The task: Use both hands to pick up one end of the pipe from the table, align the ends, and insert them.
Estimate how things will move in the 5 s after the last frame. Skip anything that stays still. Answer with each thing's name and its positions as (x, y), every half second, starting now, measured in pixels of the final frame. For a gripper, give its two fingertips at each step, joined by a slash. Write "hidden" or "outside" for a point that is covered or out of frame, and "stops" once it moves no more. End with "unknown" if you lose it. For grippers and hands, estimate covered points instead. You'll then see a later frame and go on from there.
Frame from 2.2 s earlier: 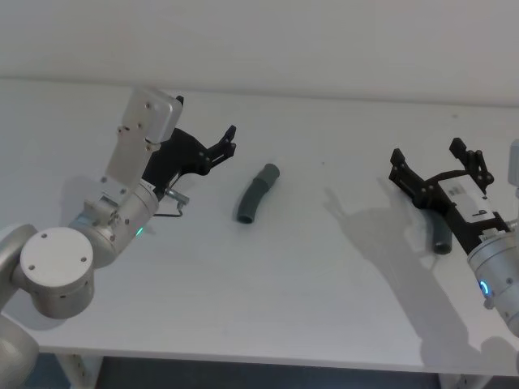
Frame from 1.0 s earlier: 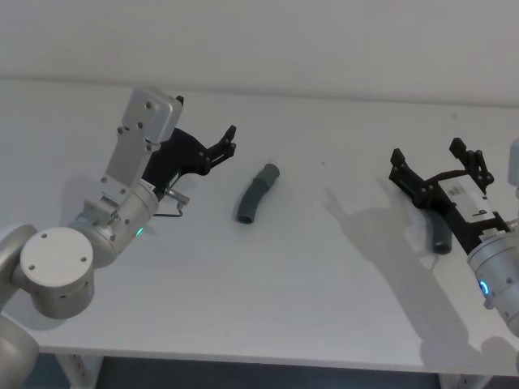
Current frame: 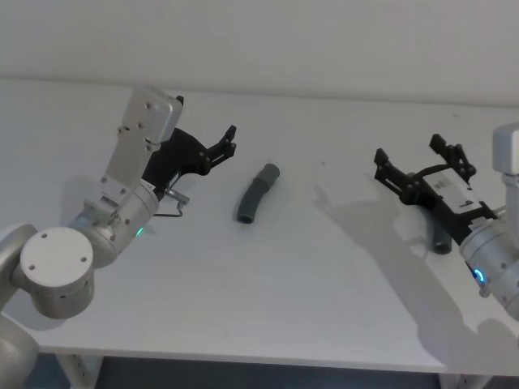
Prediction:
robot's right gripper: (380, 151)/(433, 136) (364, 168)/(410, 149) (383, 181)/(425, 165) (391, 184)/(431, 169) (393, 185)/(433, 170) (394, 185)/(434, 171) (394, 187)/(434, 173) (396, 197)/(436, 183) (400, 200)/(440, 184) (402, 209)/(442, 192) (409, 209)/(435, 198)

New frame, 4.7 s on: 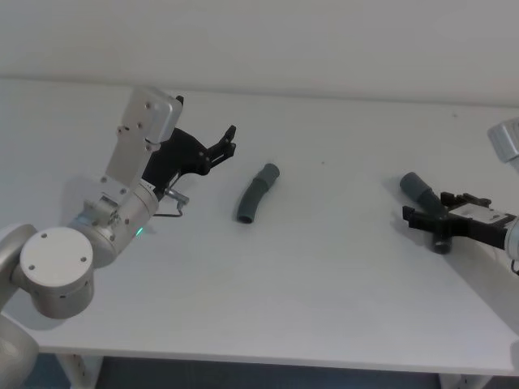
robot's left gripper: (183, 100)/(233, 130) (183, 100)/(233, 130) (183, 100)/(233, 130) (194, 111)/(241, 141) (210, 134)/(254, 164) (220, 155)/(261, 185) (224, 158)/(265, 186) (229, 165)/(269, 191) (231, 166)/(270, 193) (233, 164)/(271, 191) (234, 167)/(272, 195)
robot's right gripper: (404, 210)/(440, 195) (413, 208)/(432, 200) (418, 207)/(429, 203) stops

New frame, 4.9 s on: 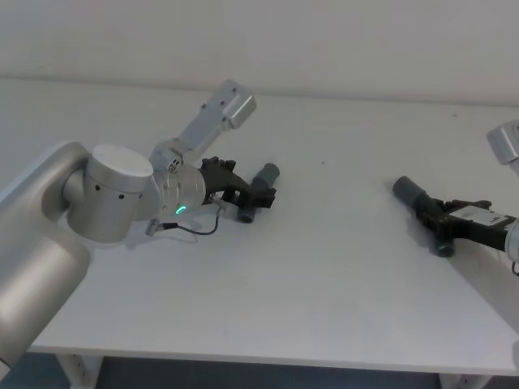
gray hose with white connector: (259, 190) (259, 190) (255, 187) (252, 185) (247, 172) (248, 154) (258, 152) (271, 155) (287, 158) (297, 161) (302, 165)
gray hose with open socket: (427, 214) (427, 214) (427, 214) (427, 214) (426, 197) (430, 166) (432, 151) (432, 146) (429, 147) (426, 164) (424, 174)
robot's left gripper: (234, 166)/(272, 194) (236, 171)/(269, 197) (243, 177)/(262, 192) (246, 181)/(257, 190) (241, 170)/(252, 180) (241, 147)/(251, 159) (251, 141)/(259, 156) (268, 147)/(273, 164) (284, 149)/(288, 166) (294, 152)/(298, 170) (298, 157)/(301, 175)
robot's right gripper: (418, 208)/(429, 203) (418, 208)/(429, 203) (418, 208)/(429, 203) (418, 208)/(429, 203) (416, 194)/(427, 188) (418, 160)/(429, 152) (421, 144)/(430, 132) (421, 144)/(430, 129) (420, 145)/(428, 129) (416, 162)/(423, 146) (414, 175)/(421, 159)

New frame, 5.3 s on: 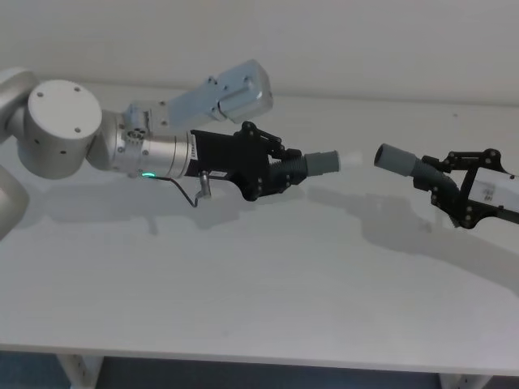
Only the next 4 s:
gray hose with open socket: (424, 178) (423, 184) (420, 186) (417, 185) (414, 183) (411, 180) stops
robot's right gripper: (414, 178)/(421, 162) (413, 184)/(419, 168) (411, 186)/(417, 170) (407, 188)/(413, 172) (402, 186)/(408, 171) (399, 179)/(405, 164) stops

